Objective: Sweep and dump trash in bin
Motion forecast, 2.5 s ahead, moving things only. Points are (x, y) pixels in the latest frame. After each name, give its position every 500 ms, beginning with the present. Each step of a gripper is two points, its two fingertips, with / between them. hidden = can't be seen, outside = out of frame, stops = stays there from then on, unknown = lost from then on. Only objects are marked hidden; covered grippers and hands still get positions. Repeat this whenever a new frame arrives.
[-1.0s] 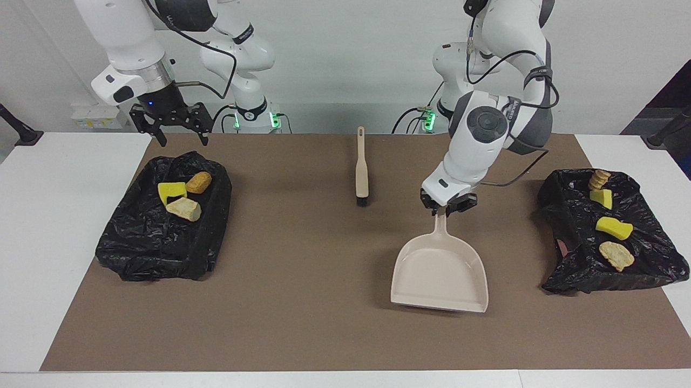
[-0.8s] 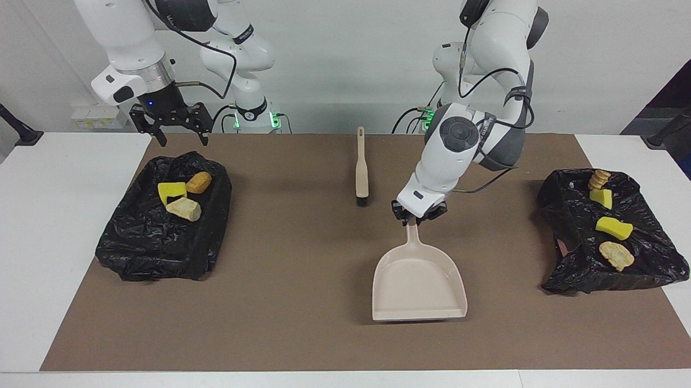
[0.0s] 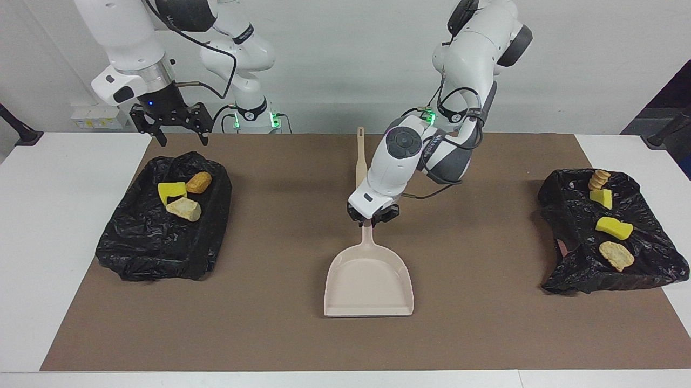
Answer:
robot's left gripper: (362, 225)/(372, 226) (357, 224)/(381, 225) (401, 216)/(435, 216) (477, 171)/(515, 170) (538, 115)/(578, 116) (540, 114)/(581, 116)

